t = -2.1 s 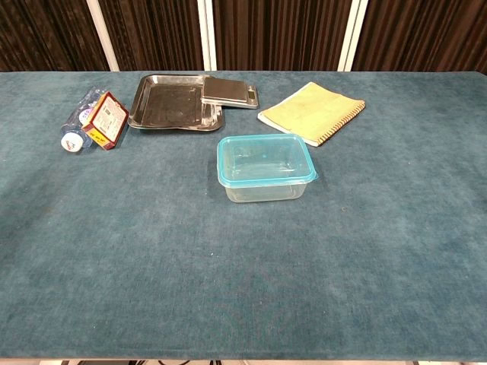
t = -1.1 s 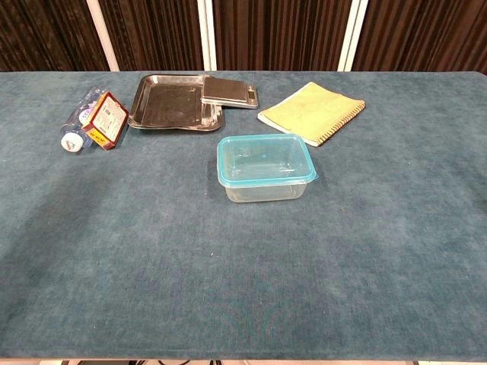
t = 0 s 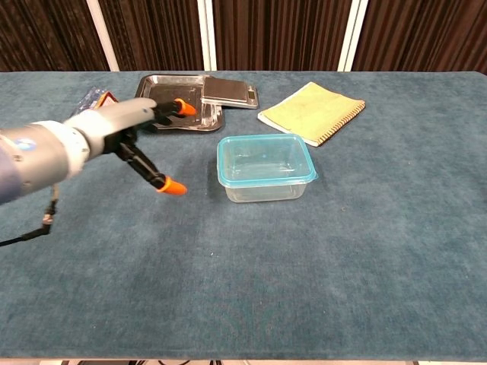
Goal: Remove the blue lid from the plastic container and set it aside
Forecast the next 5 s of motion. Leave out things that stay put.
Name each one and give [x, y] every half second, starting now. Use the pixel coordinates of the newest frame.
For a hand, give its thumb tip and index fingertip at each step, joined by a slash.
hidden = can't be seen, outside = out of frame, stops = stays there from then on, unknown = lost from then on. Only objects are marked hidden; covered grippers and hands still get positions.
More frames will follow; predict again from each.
clear plastic container: [265, 170] [265, 170] [273, 170] [277, 169] [278, 181] [283, 198] [295, 213] [310, 213] [321, 214] [319, 208] [319, 207]
translucent blue lid: [266, 160] [266, 160] [274, 160] [278, 161] [279, 174] [284, 192] [297, 207] [311, 207] [323, 208] [321, 202] [321, 201]
left hand: [186, 191]/[195, 112] [234, 199]/[239, 126] [266, 200]/[266, 129] [266, 195]/[273, 130] [259, 208]/[282, 137] [261, 224]/[289, 153] [273, 239]/[301, 168] [290, 241]/[313, 169] [302, 241]/[324, 169] [301, 235]/[321, 164] [301, 235]/[321, 163]
right hand: outside outside outside outside outside outside outside [419, 238]/[412, 142] [383, 247]/[380, 154] [375, 250]/[374, 156] [363, 253]/[364, 159]

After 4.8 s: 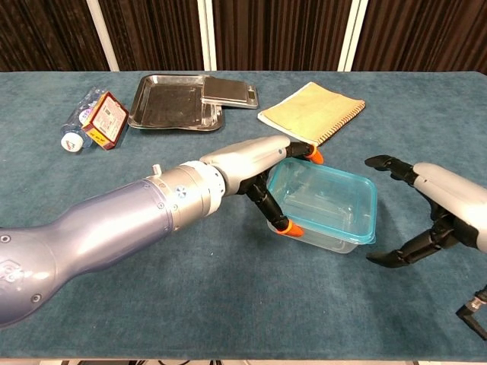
clear plastic container: [320, 206] [318, 209] [318, 209] [316, 208] [315, 208] [315, 210] [310, 208] [314, 207] [325, 214] [325, 210] [318, 207]
translucent blue lid: [322, 200] [320, 202] [319, 202] [317, 202] [316, 201] [316, 201] [313, 193] [317, 193] [329, 192] [330, 186] [329, 186]
left hand: [302, 233]/[322, 162] [300, 236]/[320, 165] [299, 236]/[319, 165] [298, 236]/[318, 165] [296, 236]/[316, 165] [295, 238]/[315, 167] [291, 236]/[312, 167] [296, 231]/[316, 161] [306, 241]/[327, 165] [303, 237]/[326, 154] [286, 228]/[311, 144]
right hand: [367, 257]/[365, 162] [358, 247]/[361, 154] [360, 252]/[364, 158] [360, 252]/[366, 159] [359, 245]/[367, 151] [357, 240]/[368, 145] [352, 222]/[371, 132] [359, 225]/[371, 126] [355, 215]/[366, 119] [368, 208]/[362, 159] [373, 201]/[368, 178]

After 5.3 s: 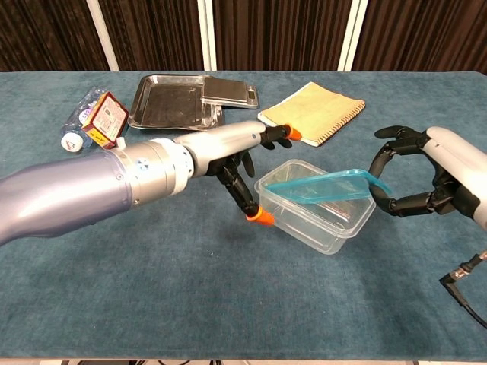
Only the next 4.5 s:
clear plastic container: [314, 207] [312, 210] [315, 200] [315, 193] [314, 189] stops
translucent blue lid: [329, 187] [326, 176] [324, 145] [351, 110] [386, 92] [425, 129] [458, 141] [481, 181] [479, 186] [479, 186]
left hand: [273, 222]/[300, 138] [266, 189]/[289, 104] [253, 156]/[272, 69] [234, 134]/[253, 44] [209, 113]/[228, 21] [171, 97]/[189, 3] [153, 94]/[172, 0] [133, 94]/[152, 0] [112, 94]/[132, 0] outside
right hand: [374, 196]/[372, 184] [367, 175]/[368, 167] [361, 139]/[363, 132] [386, 102]/[390, 95] [419, 82]/[424, 75] [451, 115]/[456, 109] [478, 106]/[485, 91] [474, 104]/[485, 65] [466, 110]/[485, 61] outside

